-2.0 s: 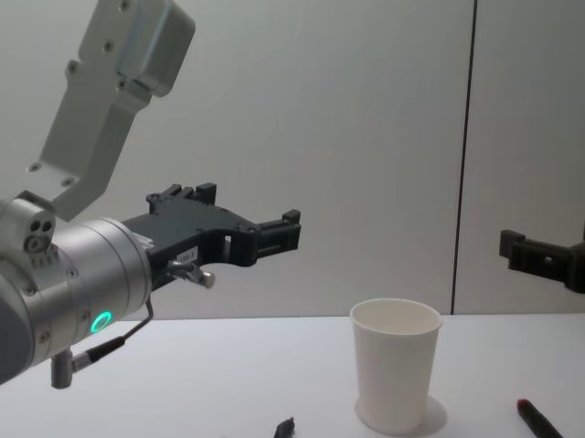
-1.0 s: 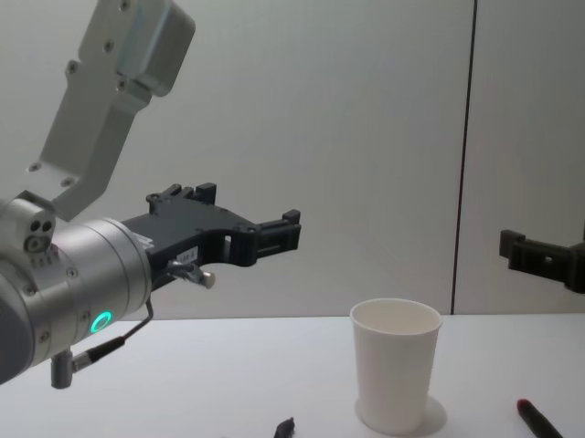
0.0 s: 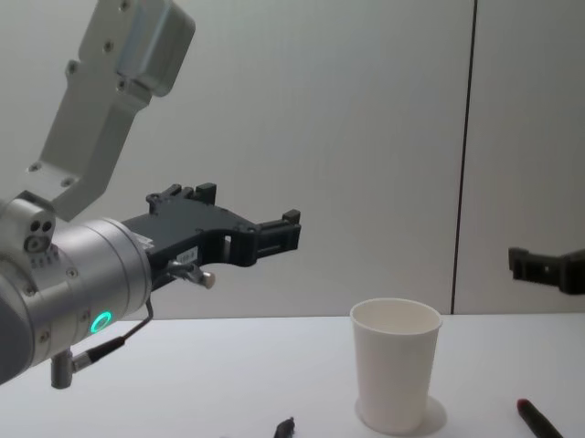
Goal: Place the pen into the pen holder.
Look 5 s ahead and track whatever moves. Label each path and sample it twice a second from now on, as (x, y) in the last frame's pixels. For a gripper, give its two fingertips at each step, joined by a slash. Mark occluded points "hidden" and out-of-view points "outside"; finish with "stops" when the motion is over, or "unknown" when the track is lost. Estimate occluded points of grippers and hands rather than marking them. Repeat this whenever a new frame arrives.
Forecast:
black marker with red ends: (540, 422) (540, 422) (540, 422) (540, 422) (540, 422) (526, 424) (526, 424) (539, 402) (525, 340) (500, 266) (466, 234)
right gripper: (515, 258)/(583, 255) (505, 324)/(583, 312) (502, 391)/(580, 378) (510, 427)/(583, 415) (516, 436)/(583, 429) (525, 436)/(550, 433) (525, 436)/(544, 433) (514, 389)/(536, 380) (495, 317)/(517, 308) (472, 240)/(495, 231) (440, 208)/(462, 199)

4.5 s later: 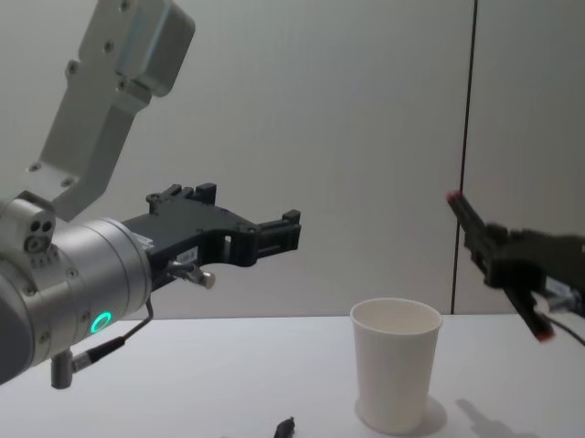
black marker with red ends: (500, 266) (466, 234) (431, 201) (411, 208) (395, 224) (384, 258) (380, 317) (401, 342) (400, 354) stops
right gripper: (472, 240)/(495, 231) (440, 208)/(462, 199) (409, 176)/(430, 167) (389, 184)/(410, 175) (373, 201)/(394, 192) (361, 214)/(382, 204) (352, 219)/(379, 209) (339, 220)/(386, 203) (342, 195)/(405, 177) (379, 159)/(448, 150) (442, 164)/(516, 161)

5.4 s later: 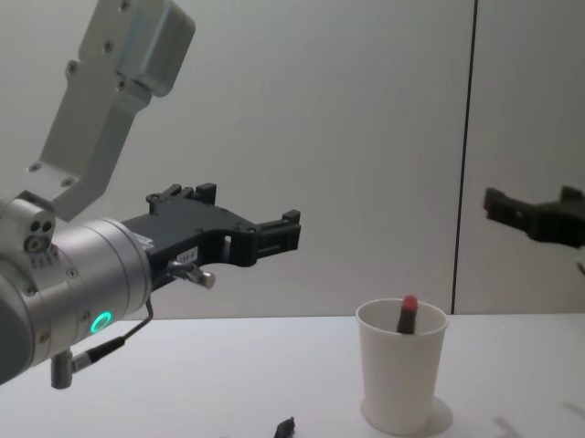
left gripper: (208, 190)/(293, 217) (208, 190)/(293, 217) (208, 192)/(293, 219) (215, 221)/(298, 243) (230, 281)/(311, 297) (245, 342)/(324, 351) (254, 394)/(330, 410) (256, 436)/(329, 436) (255, 436)/(326, 436) (250, 436)/(319, 436) (240, 436)/(302, 436)
right gripper: (491, 198)/(569, 194) (530, 229)/(579, 226) (557, 251)/(583, 249) (563, 256)/(583, 254) stops

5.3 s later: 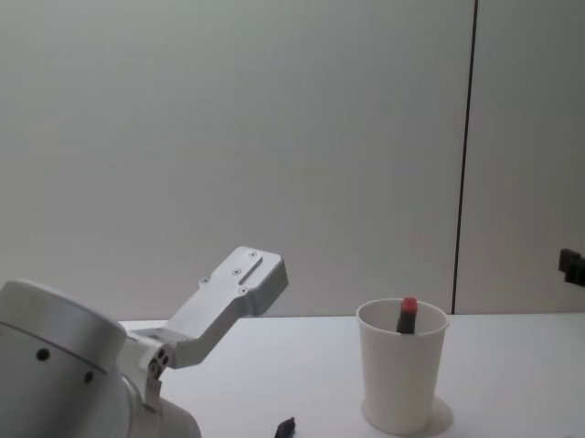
black and clear ballpoint pen: (284, 430) (301, 433) (283, 427) (247, 386) (234, 300) (243, 222) (281, 146) (333, 96) (386, 65) (402, 57) (409, 56)
left gripper: (233, 436)/(288, 436) (236, 436)/(253, 436) (233, 436)/(247, 436) (217, 404)/(233, 406) (206, 320)/(223, 325) (213, 246)/(232, 250) (247, 179)/(266, 185) (296, 137)/(314, 145) (346, 110)/(365, 119) (362, 103)/(380, 112) (369, 101)/(387, 110)
right gripper: (565, 258)/(583, 256) (565, 258)/(583, 256) (565, 258)/(583, 256) (565, 258)/(583, 256) (565, 258)/(583, 256) (565, 258)/(583, 256) (565, 258)/(583, 256) (565, 258)/(583, 256) (565, 258)/(583, 256) (559, 222)/(583, 223) (552, 177)/(583, 181)

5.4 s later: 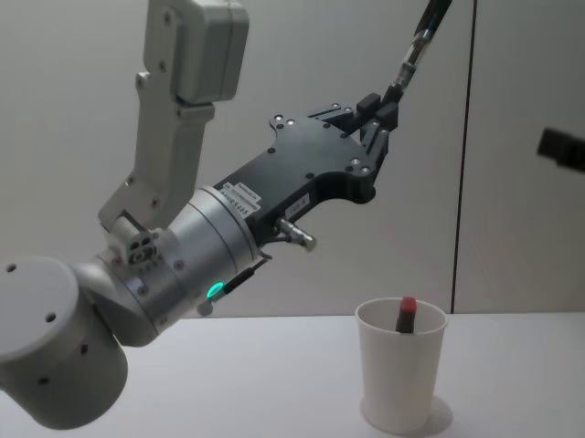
black and clear ballpoint pen: (414, 55) (414, 55) (414, 55) (414, 55) (414, 55) (414, 55) (414, 55) (414, 55) (418, 53) (423, 51) (435, 47)
left gripper: (374, 99)/(392, 109) (374, 99)/(393, 108) (375, 99)/(393, 108) (375, 99)/(393, 108) (375, 99)/(393, 108) (375, 99)/(393, 108) (375, 99)/(393, 108) (375, 99)/(393, 108) (367, 94)/(405, 112) (360, 90)/(416, 117) (352, 86)/(426, 122)
right gripper: (546, 141)/(583, 148) (518, 109)/(578, 119) (489, 78)/(571, 90) (463, 46)/(556, 58) (444, 16)/(539, 27) (422, 7)/(511, 14) (415, 6)/(486, 10) (407, 5)/(462, 5) (414, 3)/(457, 3) (422, 1)/(452, 1) (436, 0)/(459, 0)

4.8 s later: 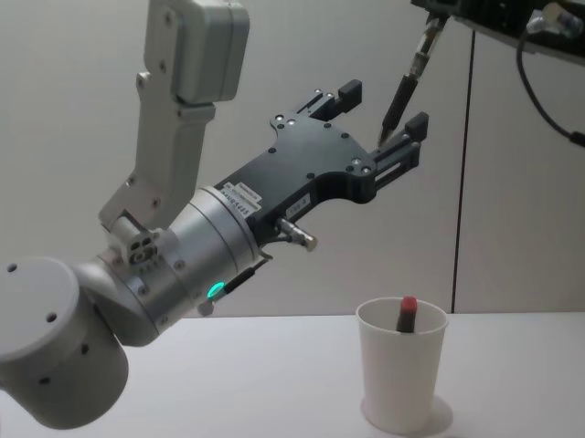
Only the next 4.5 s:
black and clear ballpoint pen: (425, 49) (449, 44) (493, 63) (511, 114) (492, 159) (467, 194) (442, 230) (409, 340) (402, 362) (402, 362)
right gripper: (426, 0)/(450, 0) (452, 0)/(473, 0) (485, 16)/(509, 16) (502, 74)/(526, 72) (483, 119)/(506, 117) (457, 155)/(480, 153) (431, 191)/(454, 189) (406, 218)/(444, 212) (388, 234)/(451, 223) (386, 237)/(452, 225)

